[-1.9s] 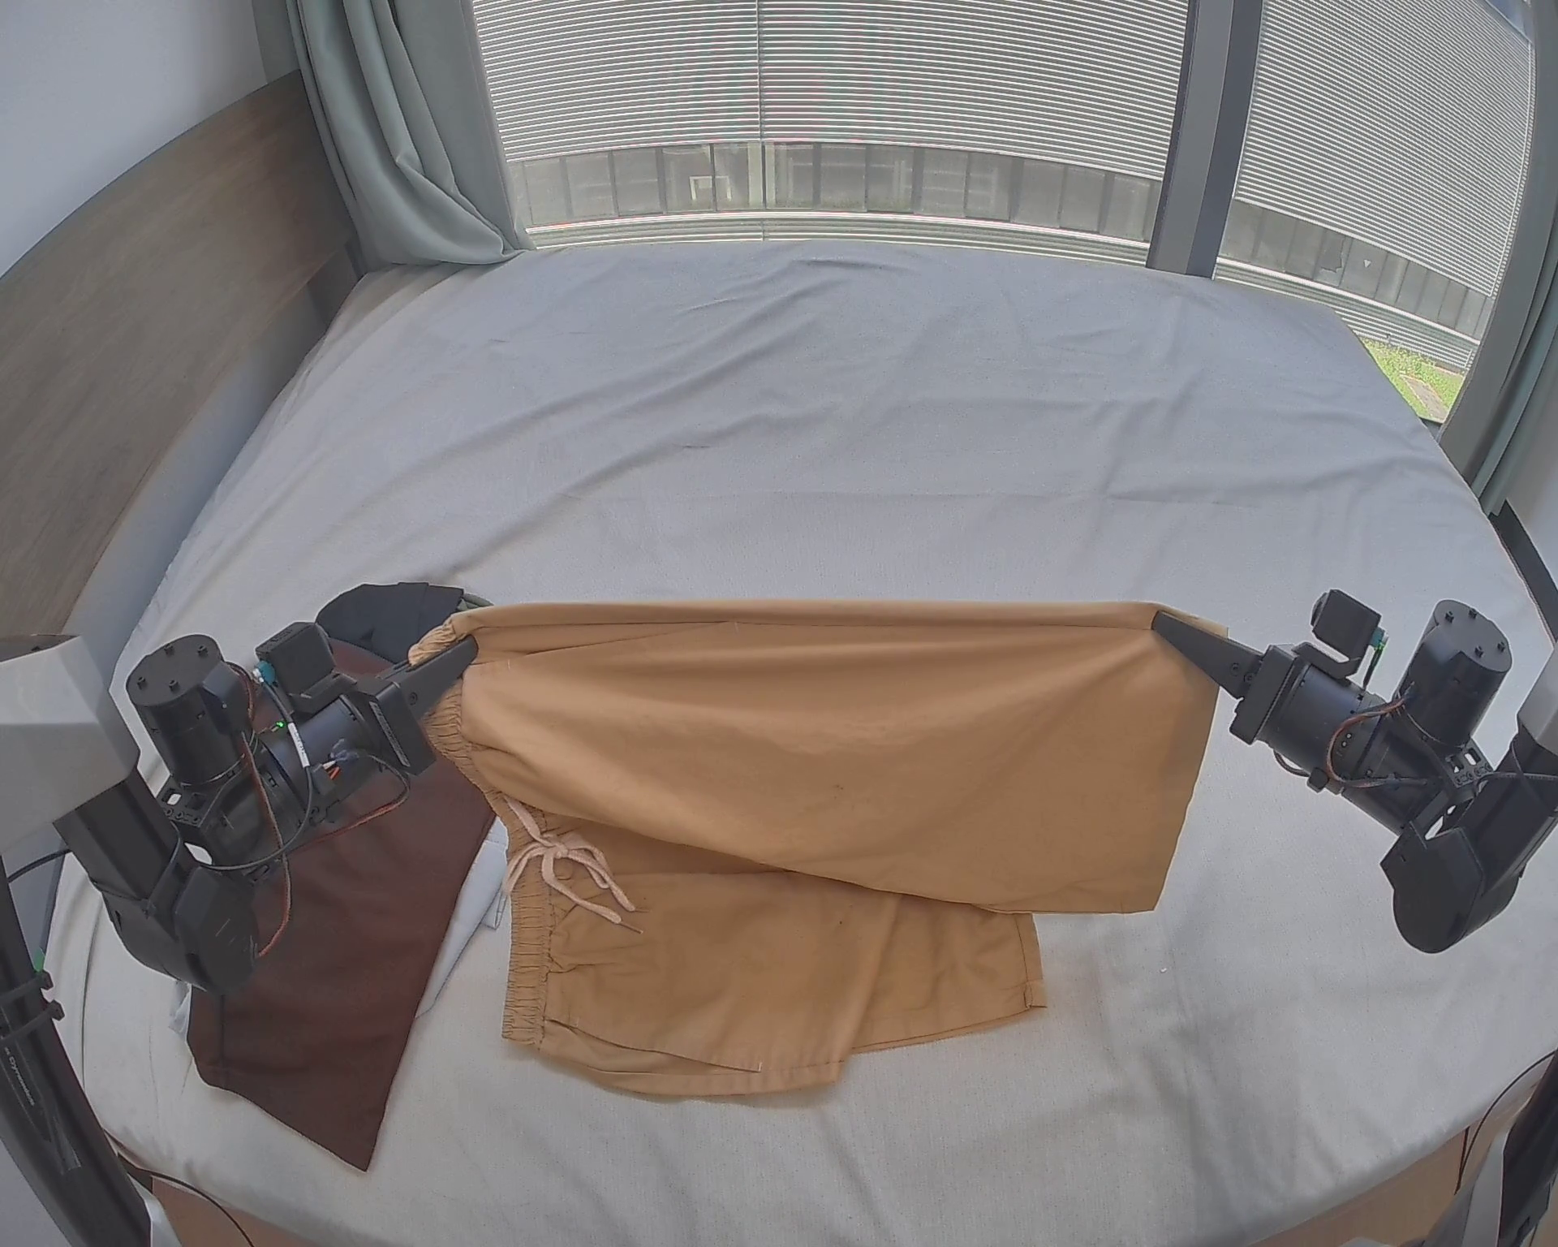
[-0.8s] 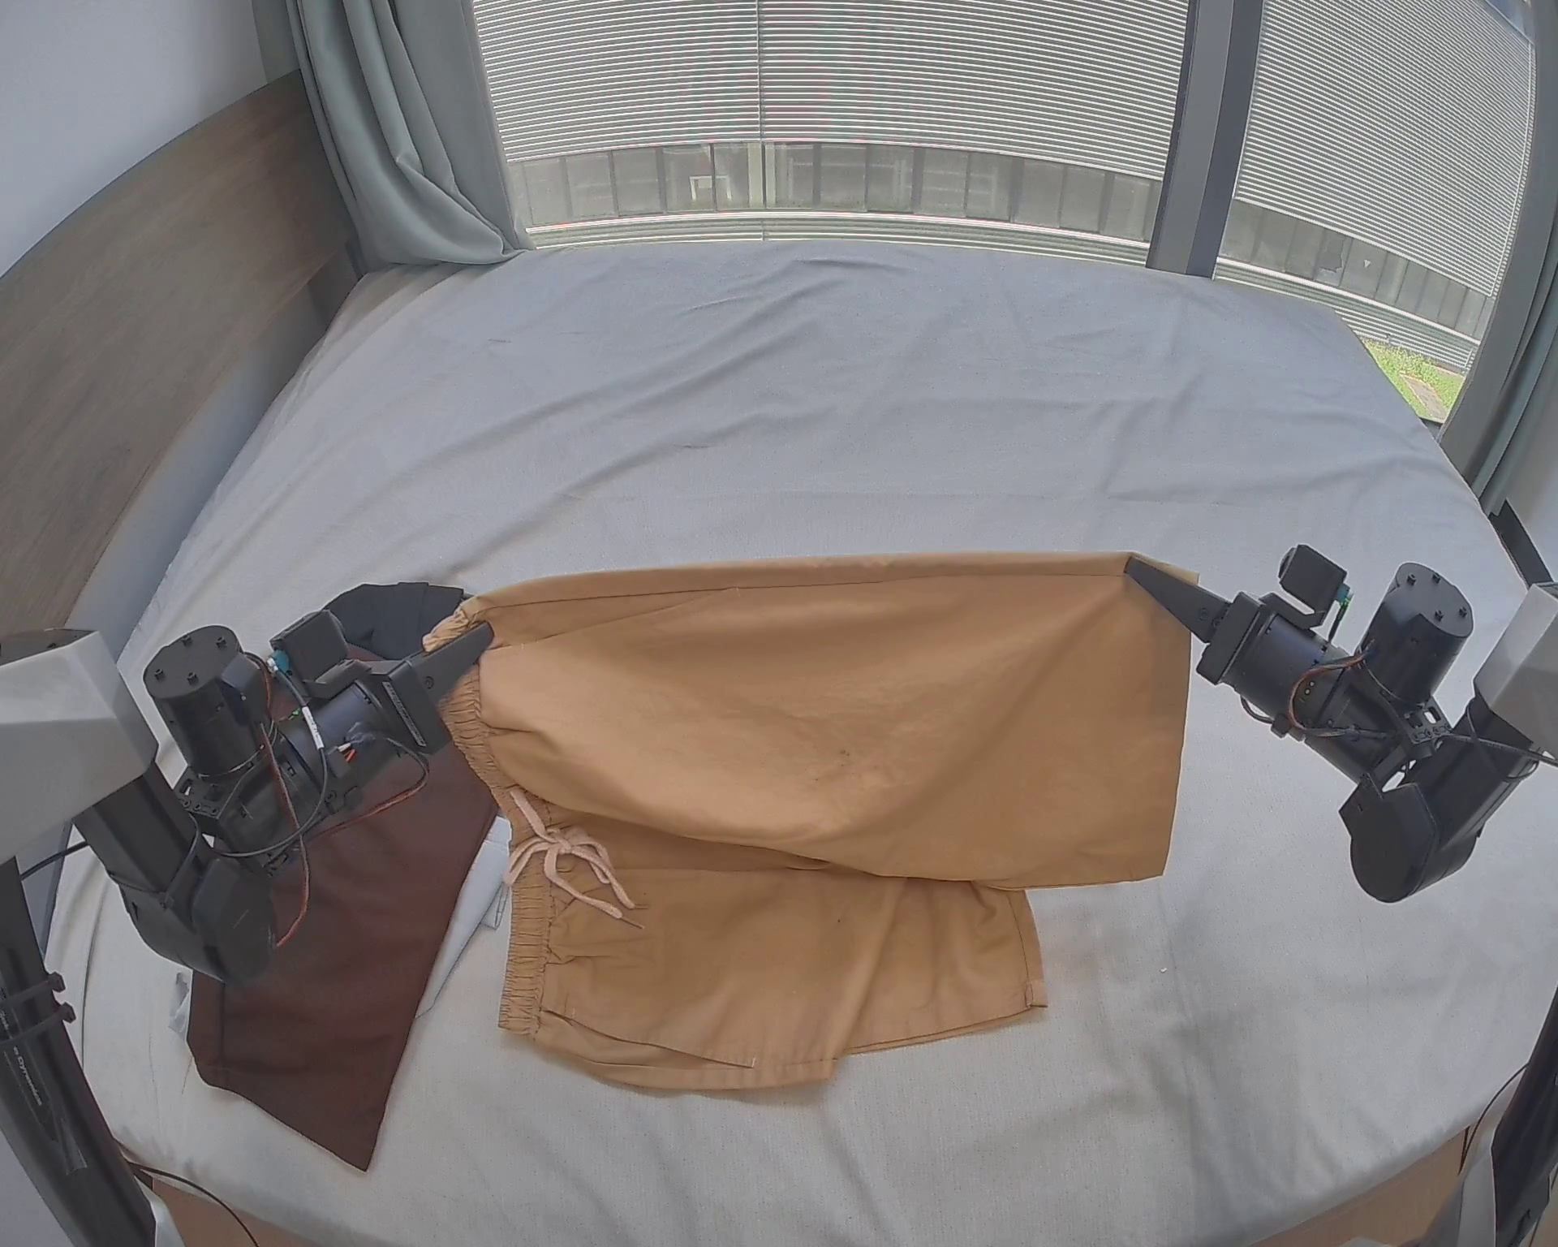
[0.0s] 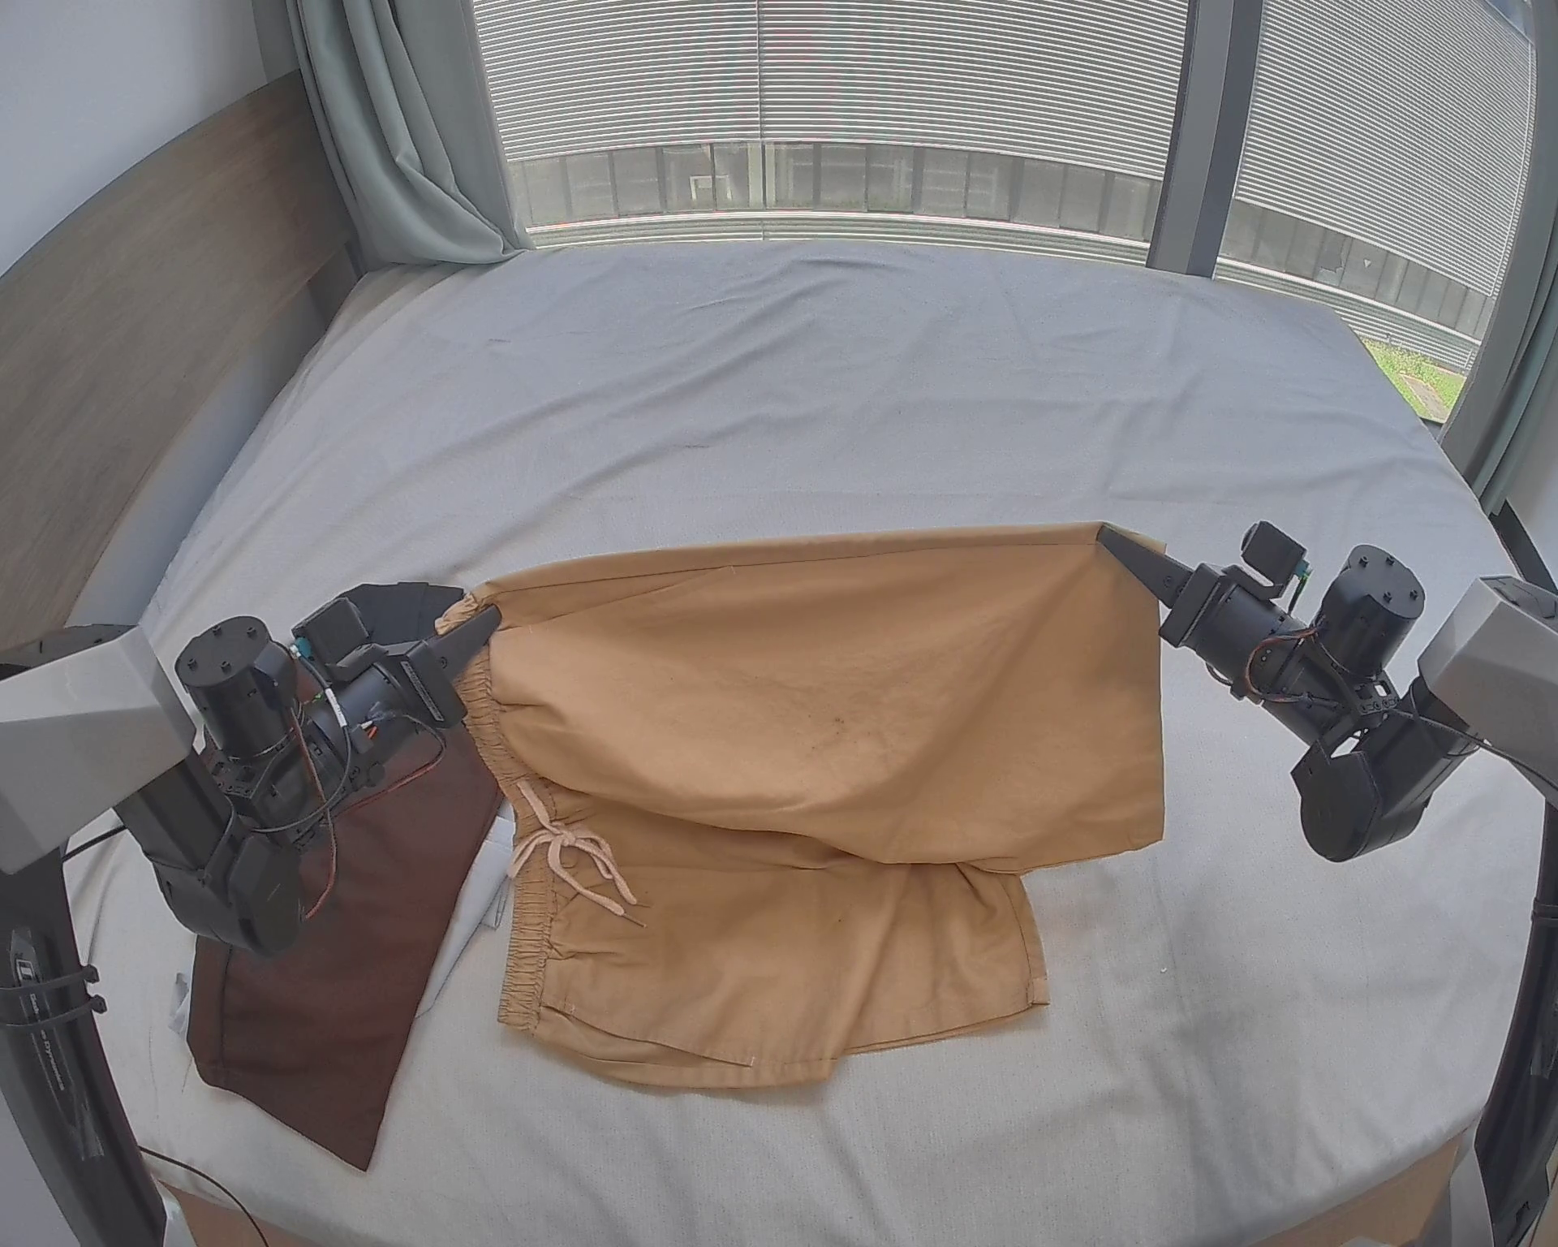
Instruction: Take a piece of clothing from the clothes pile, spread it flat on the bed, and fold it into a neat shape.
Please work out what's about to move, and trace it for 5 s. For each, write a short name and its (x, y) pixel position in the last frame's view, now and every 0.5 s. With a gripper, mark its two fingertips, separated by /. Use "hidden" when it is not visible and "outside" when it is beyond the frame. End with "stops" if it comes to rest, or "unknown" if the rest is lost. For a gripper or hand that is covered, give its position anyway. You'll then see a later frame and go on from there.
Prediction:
robot's left gripper: (489, 618)/(493, 617) (497, 613)/(501, 612) (497, 594)/(501, 593) (506, 599)/(510, 597) (509, 600)/(512, 599) (488, 606)/(545, 574) (483, 634)/(540, 600) (480, 720)/(539, 693) (465, 740)/(520, 734) (456, 767)/(509, 787) (458, 798)/(512, 821)
robot's right gripper: (1107, 530)/(1109, 530) (1095, 517)/(1097, 518) (1081, 495)/(1083, 496) (1064, 466)/(1066, 467) (1043, 469)/(1045, 469) (1024, 461)/(1068, 481) (1005, 505)/(1055, 529) (1001, 586)/(1059, 600) (1048, 652)/(1105, 653) (1077, 695)/(1132, 687) (1054, 746)/(1112, 734)

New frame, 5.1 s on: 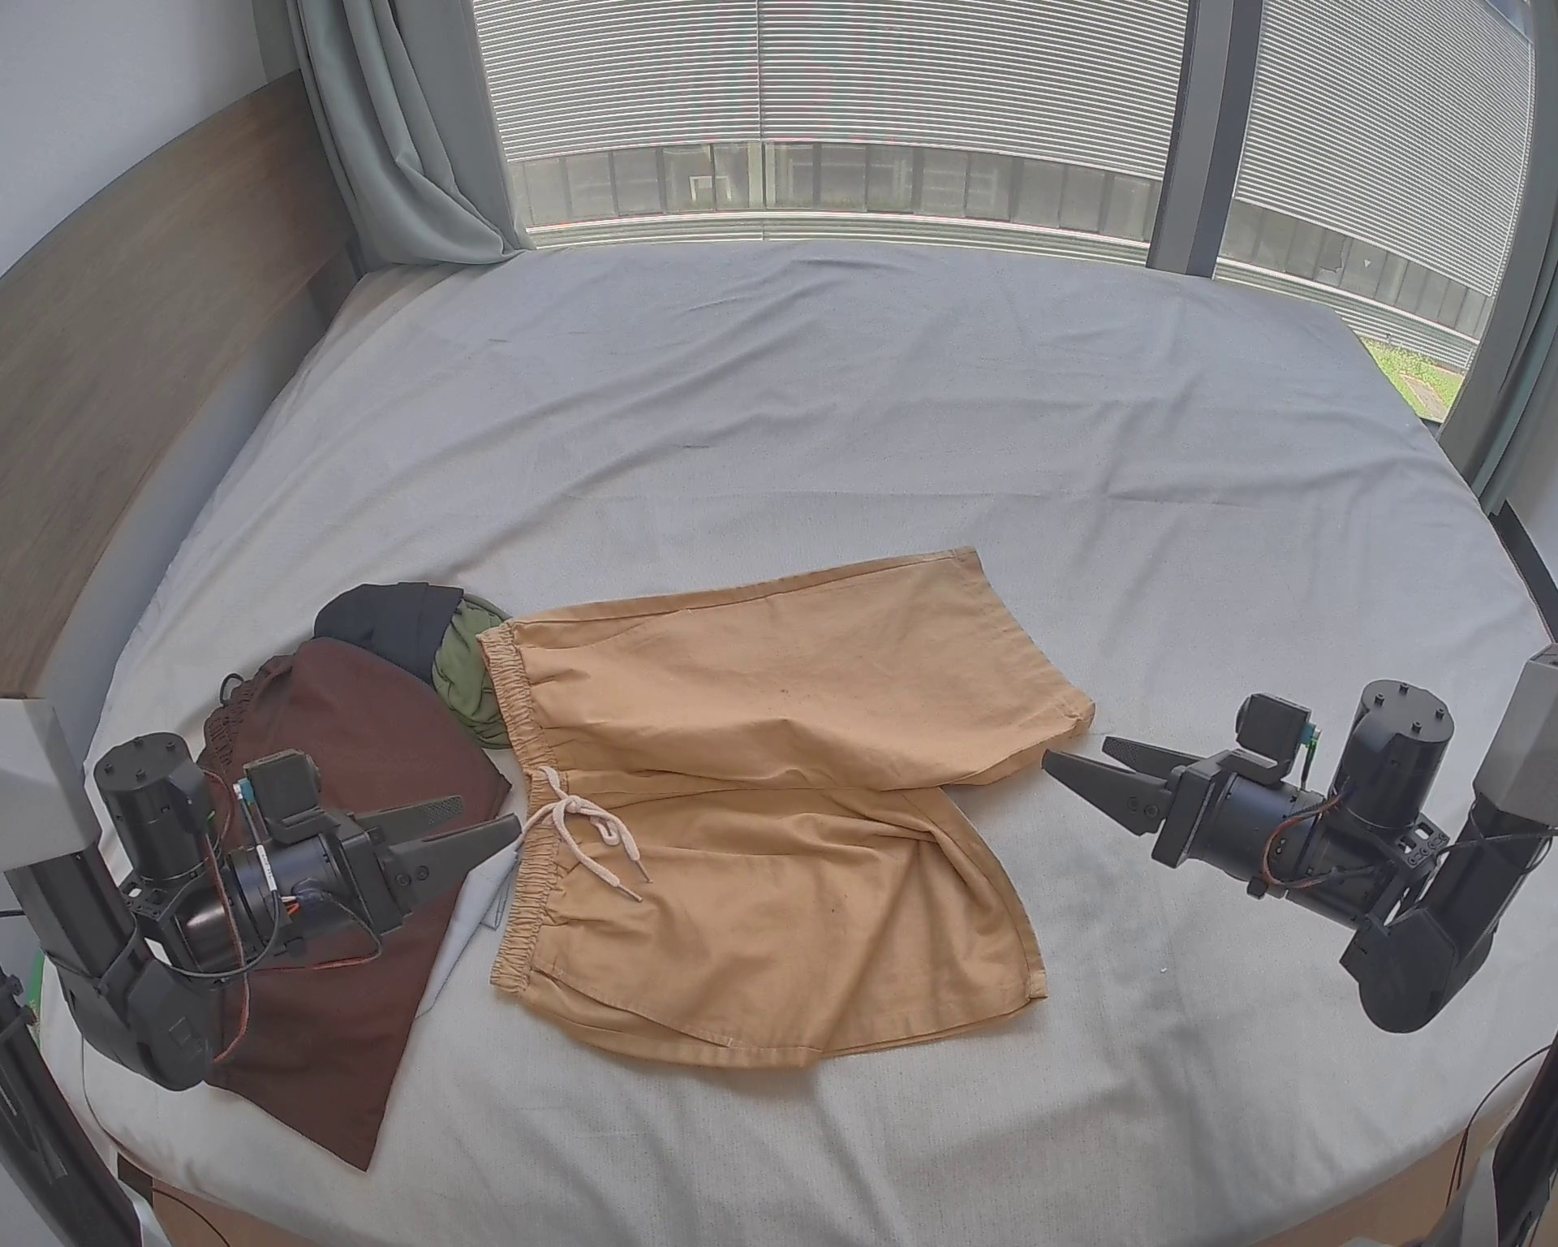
robot's left gripper: (460, 805)/(513, 828) (469, 832)/(528, 865) (475, 846)/(534, 879) (477, 854)/(536, 885) (477, 854)/(537, 886) (478, 855)/(538, 887) (479, 856)/(538, 888) (481, 859)/(540, 891) stops
robot's right gripper: (1048, 754)/(1108, 741) (1025, 816)/(1087, 802) (1009, 865)/(1073, 849) (999, 892)/(1065, 876) (996, 949)/(1062, 932) (978, 984)/(1045, 966) (1010, 982)/(1019, 980) (1059, 931)/(1063, 930) (1079, 837)/(1083, 836) (1100, 766)/(1104, 765) (1091, 752)/(1095, 751)

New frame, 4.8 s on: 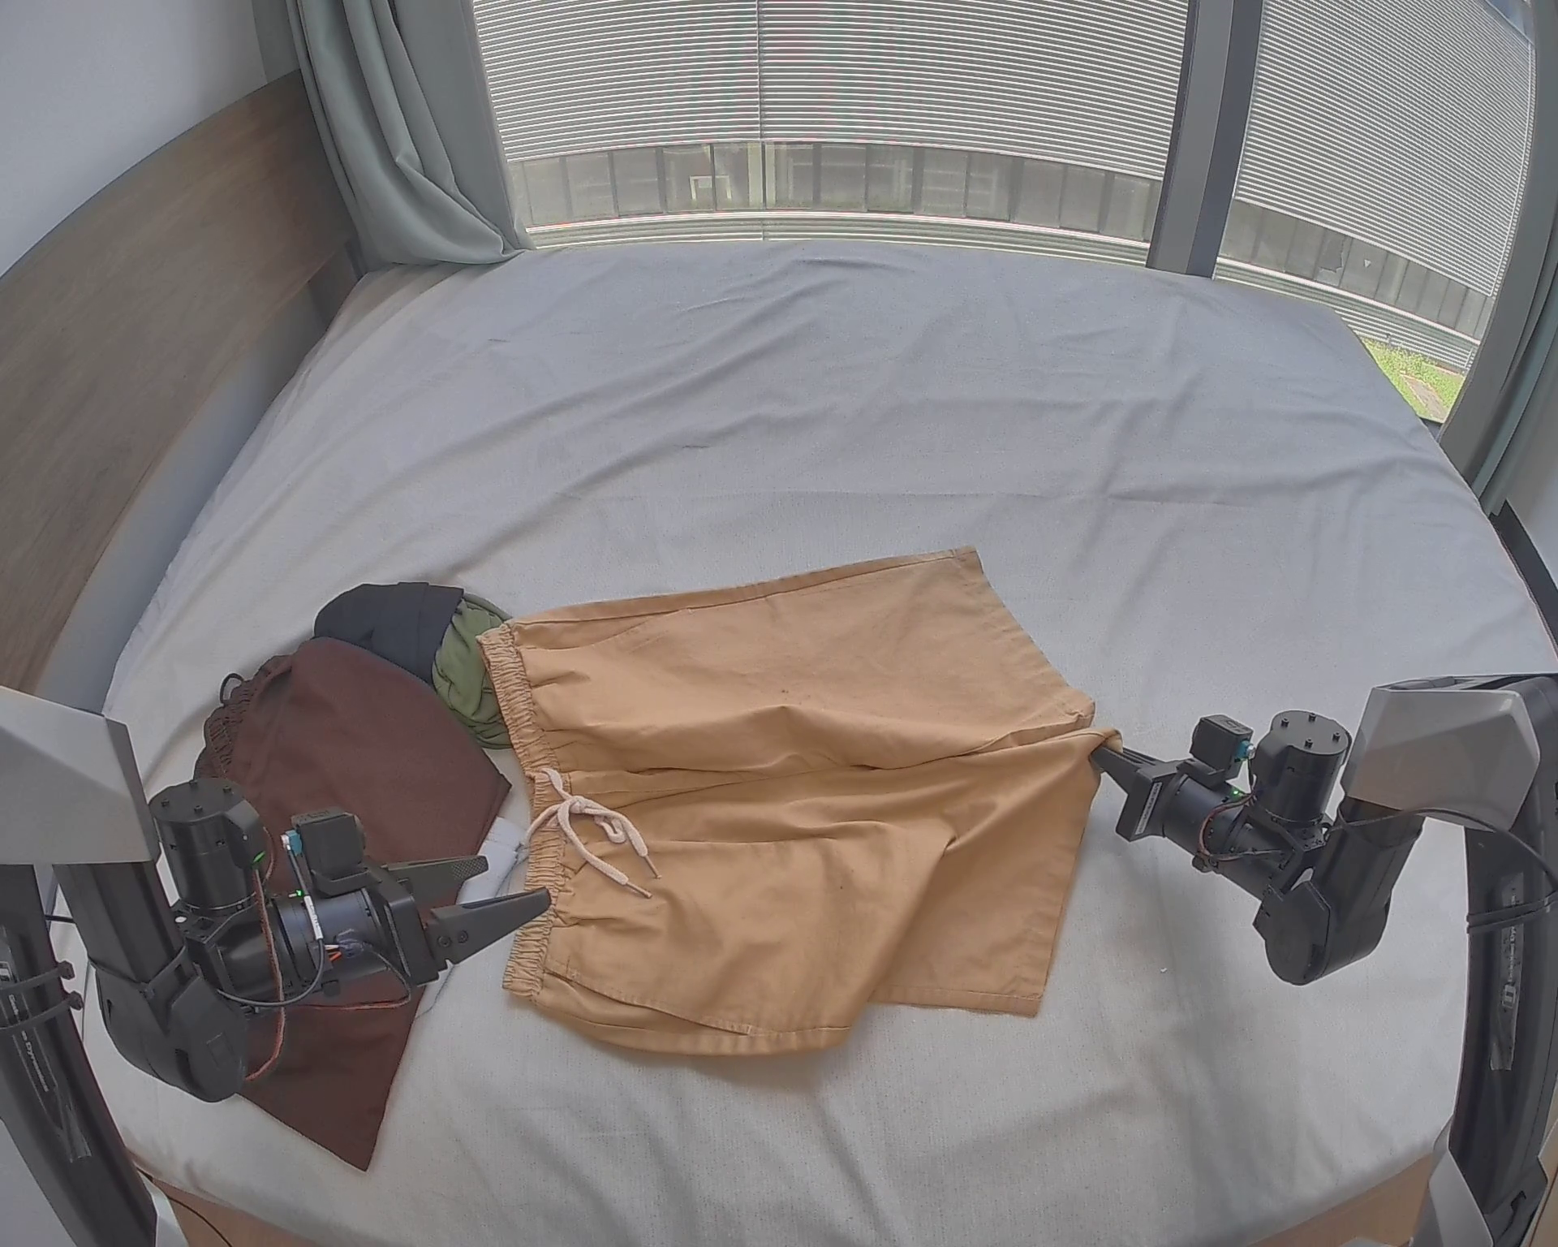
robot's left gripper: (485, 865)/(545, 899) (485, 864)/(545, 899) (486, 864)/(545, 900) (486, 865)/(546, 900) (486, 865)/(546, 900) (486, 865)/(546, 900) (486, 865)/(546, 901) (486, 866)/(546, 901) (488, 871)/(548, 906) (493, 885)/(554, 926) (498, 909)/(559, 945)
robot's right gripper: (1098, 744)/(1102, 744) (1085, 757)/(1099, 755) (1067, 824)/(1139, 801) (1047, 940)/(1116, 905) (1025, 982)/(1093, 943) (1009, 1001)/(1076, 963) (979, 1001)/(1044, 977) (974, 992)/(1029, 975) (1006, 984)/(1010, 983) (1060, 981)/(1063, 980) (1070, 977)/(1074, 976)

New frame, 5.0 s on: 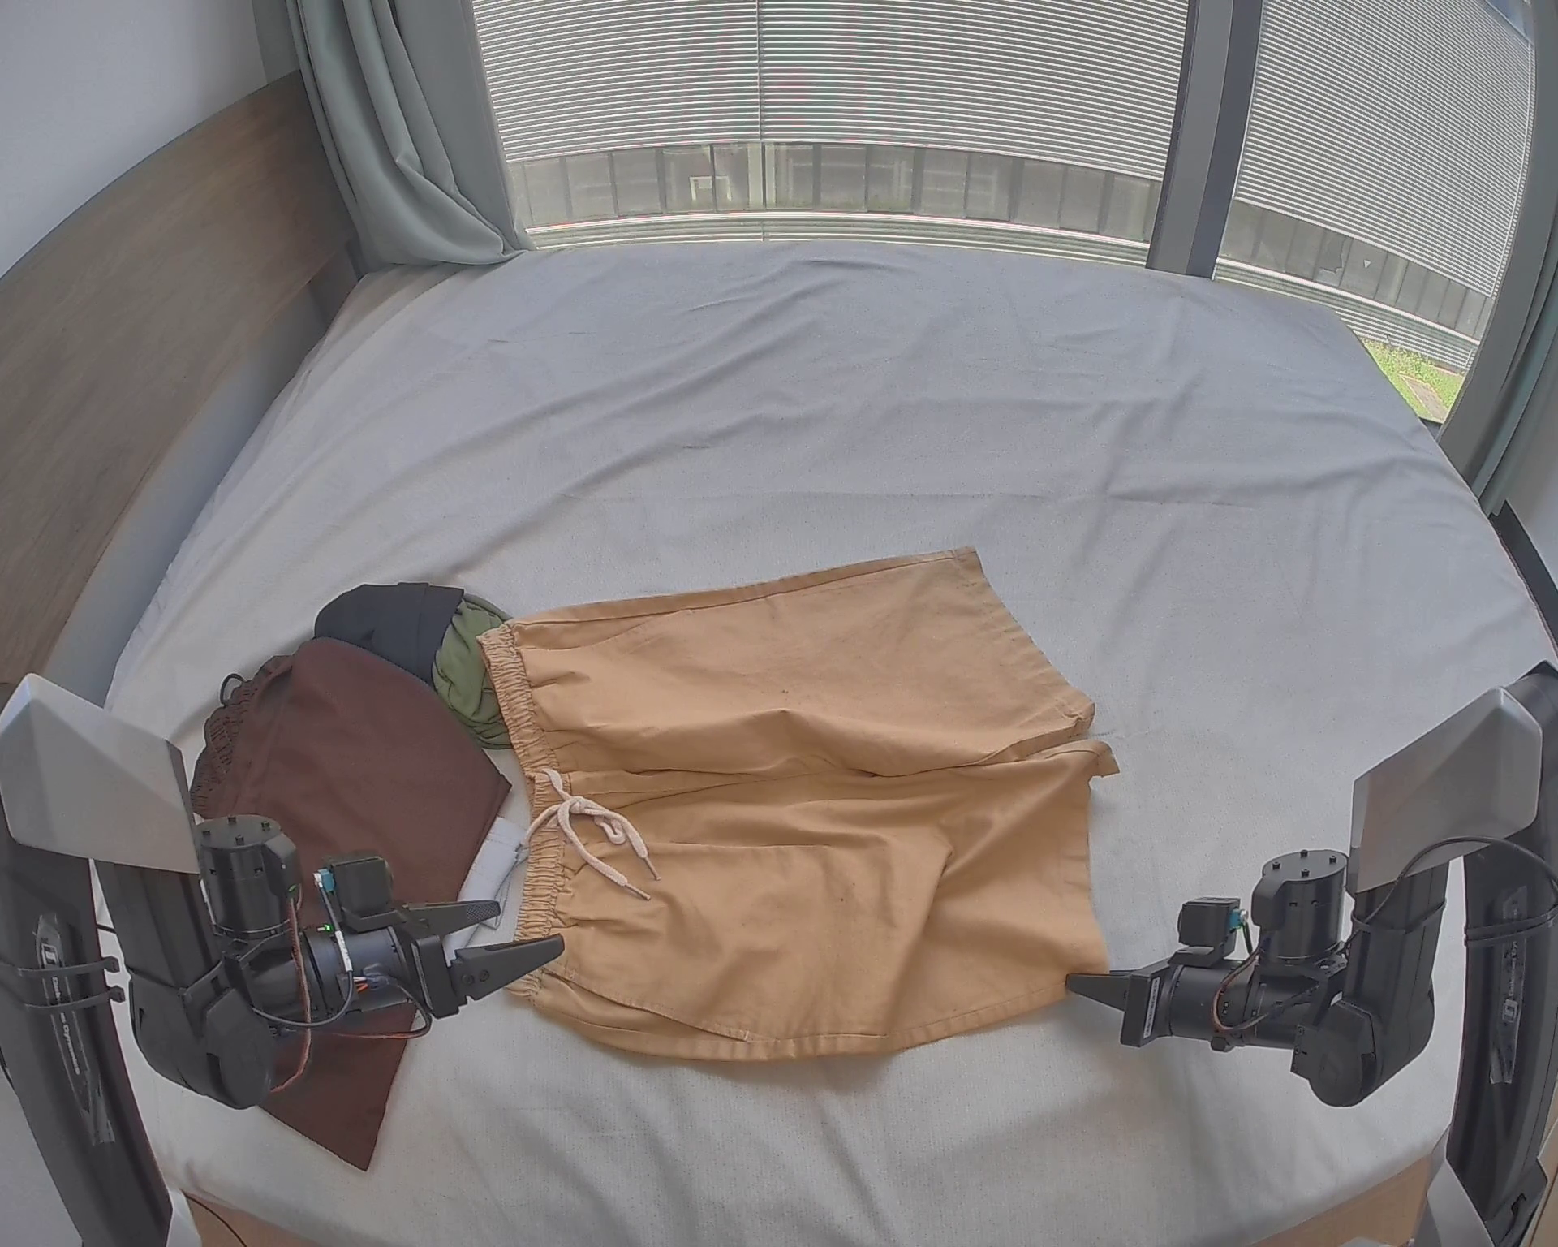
tan drawstring shorts: (801, 811) (801, 811) (801, 811) (801, 811) (802, 816) (807, 832) (808, 845) (808, 849) (806, 855) stops
robot's left gripper: (498, 909)/(559, 945) (489, 937)/(548, 963) (507, 967)/(563, 982) (524, 972)/(577, 982) (542, 980)/(547, 980) (519, 985)/(524, 986) (510, 1017)/(515, 1019) (506, 1020)/(510, 1022) (498, 1057)/(502, 1061) (499, 1079)/(503, 1083) (504, 1040)/(508, 1043)
robot's right gripper: (1070, 977)/(1074, 976) (1068, 973)/(1072, 972) (1067, 969)/(1070, 967) (1067, 967)/(1071, 966) (1073, 981)/(1077, 980) (1090, 1021)/(1094, 1020) (1107, 1041)/(1111, 1039) (1107, 1045)/(1112, 1042) (1110, 1059)/(1114, 1056) (1107, 1058)/(1111, 1055) (1110, 1014)/(1114, 1012)

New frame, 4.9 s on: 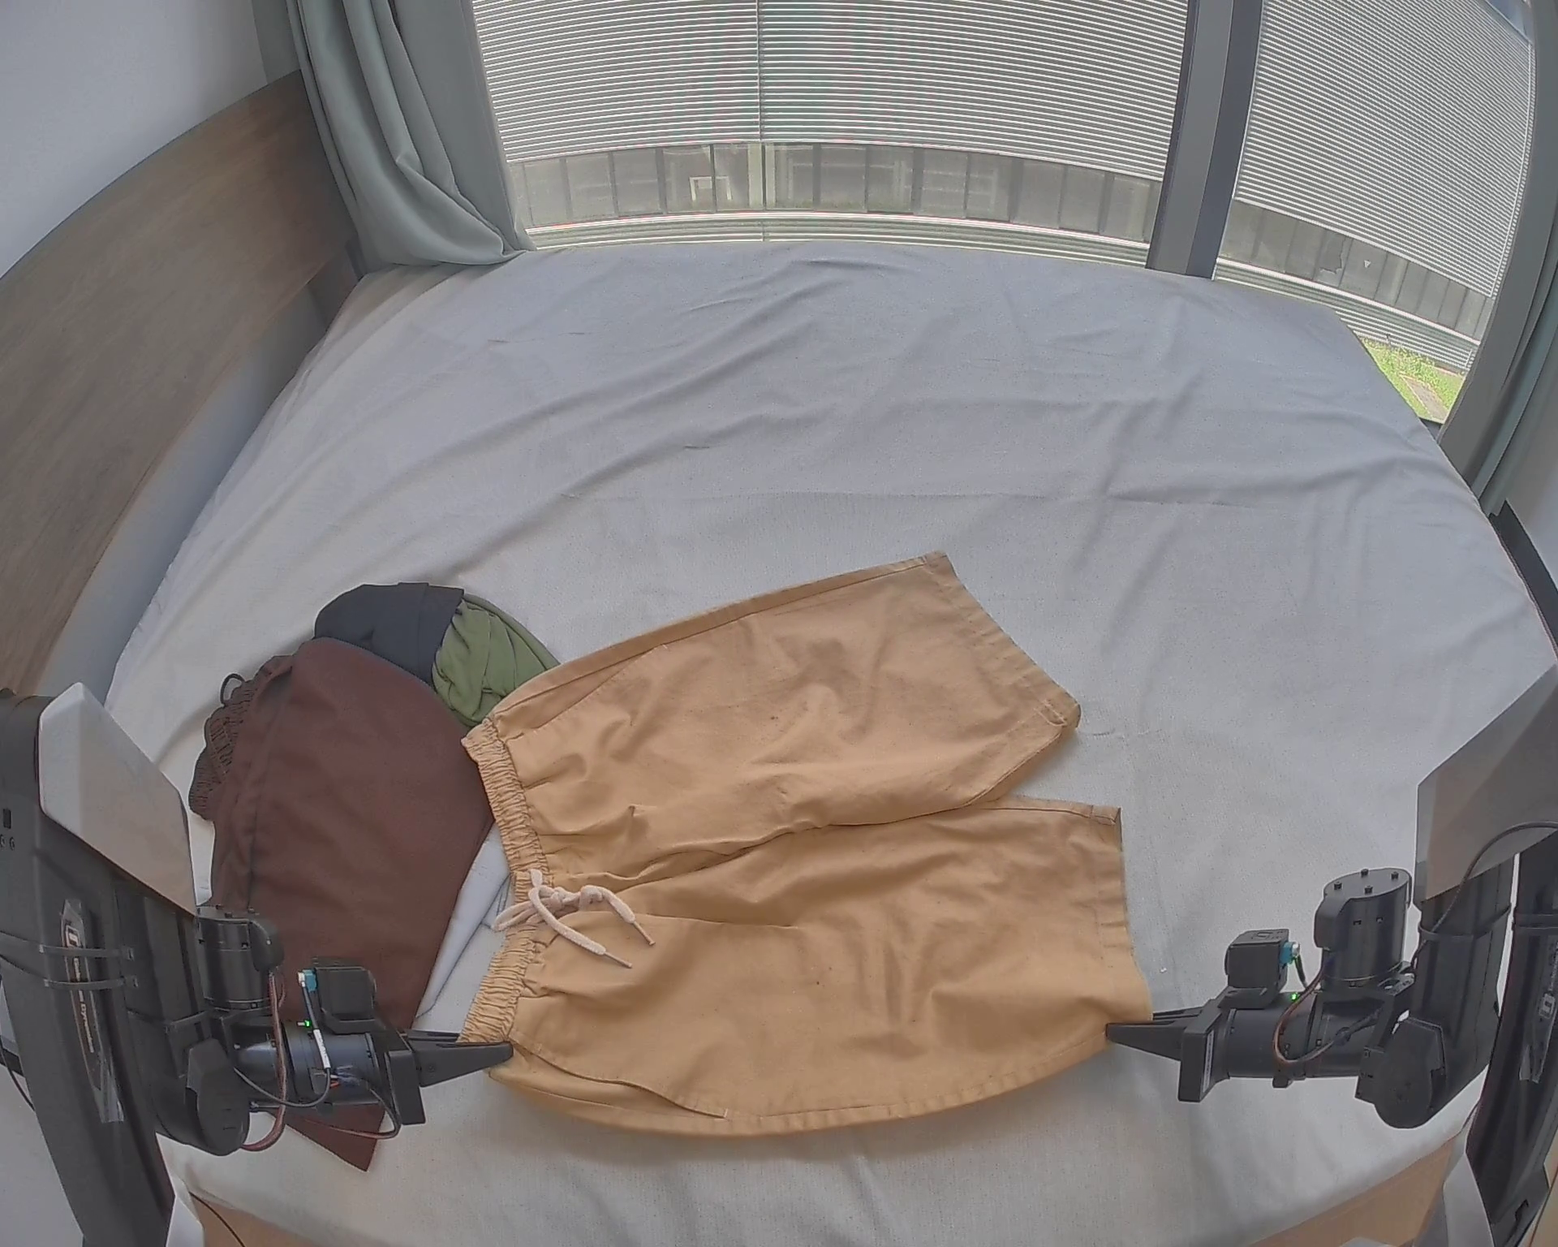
tan drawstring shorts: (801, 867) (799, 847) (798, 831) (796, 818) (796, 804) (788, 780) (779, 753) (793, 742) (792, 738) (787, 732) (785, 723)
robot's left gripper: (504, 1050)/(508, 1053) (508, 988)/(512, 991) (511, 943)/(514, 946) (504, 920)/(507, 922) (494, 894)/(498, 896) (491, 883)/(495, 885) (471, 835)/(475, 836) (469, 813)/(473, 813) (462, 787)/(466, 786) (461, 772)/(465, 771) (468, 760)/(472, 758)
robot's right gripper: (1110, 1028)/(1114, 1025) (1110, 968)/(1113, 965) (1112, 925)/(1116, 923) (1123, 901)/(1126, 899) (1133, 879)/(1136, 877) (1138, 842)/(1141, 839) (1130, 757)/(1133, 755) (1113, 666)/(1116, 666) (1084, 611)/(1087, 611) (1058, 551)/(1061, 551) (1036, 526)/(1039, 527)

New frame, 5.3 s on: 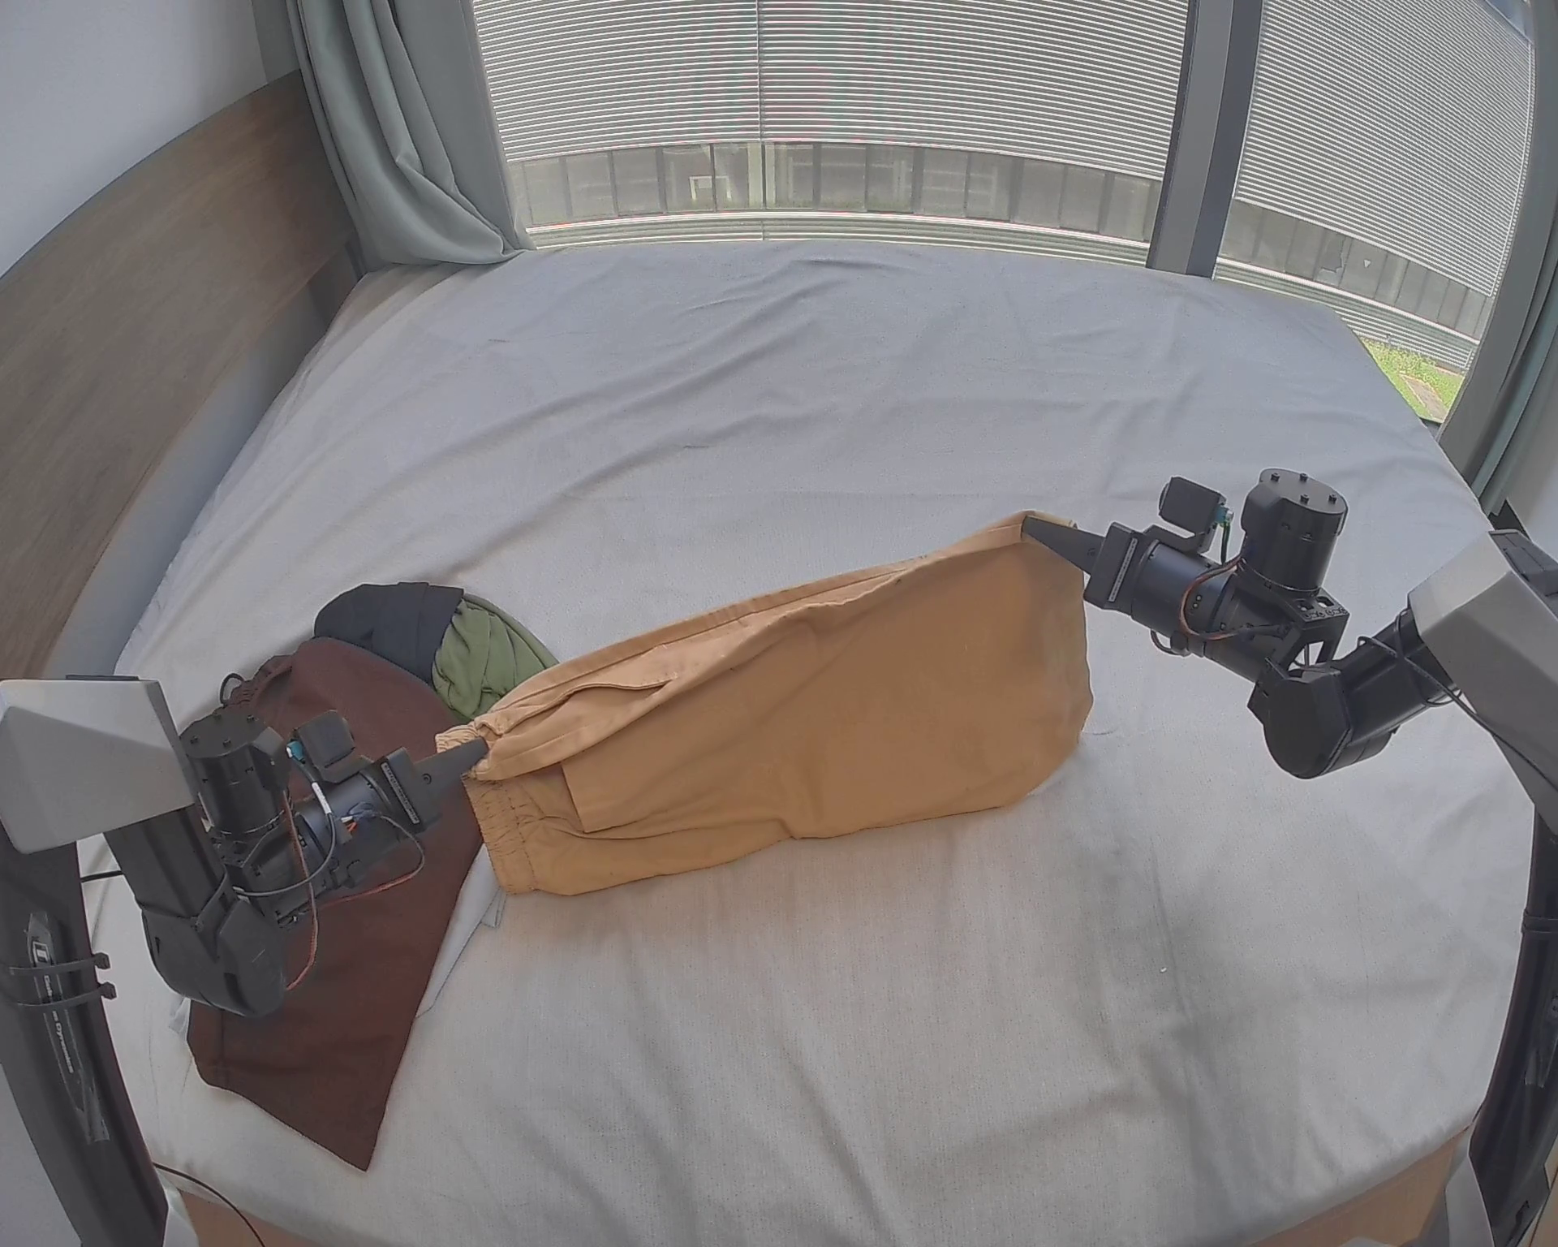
robot's left gripper: (479, 750)/(484, 748) (486, 746)/(491, 744) (479, 729)/(483, 726) (448, 736)/(491, 707) (438, 734)/(492, 696) (441, 729)/(495, 691) (455, 735)/(511, 699) (466, 734)/(523, 700) (473, 731)/(531, 700) (474, 740)/(537, 718) (473, 743)/(536, 721)
robot's right gripper: (1028, 521)/(1031, 521) (1010, 519)/(1013, 520) (994, 530)/(997, 531) (963, 538)/(997, 544) (942, 537)/(1000, 549) (943, 587)/(1006, 604) (971, 603)/(1028, 631) (995, 641)/(1046, 669) (992, 666)/(1043, 694) (976, 727)/(1032, 756) (973, 759)/(1030, 788)

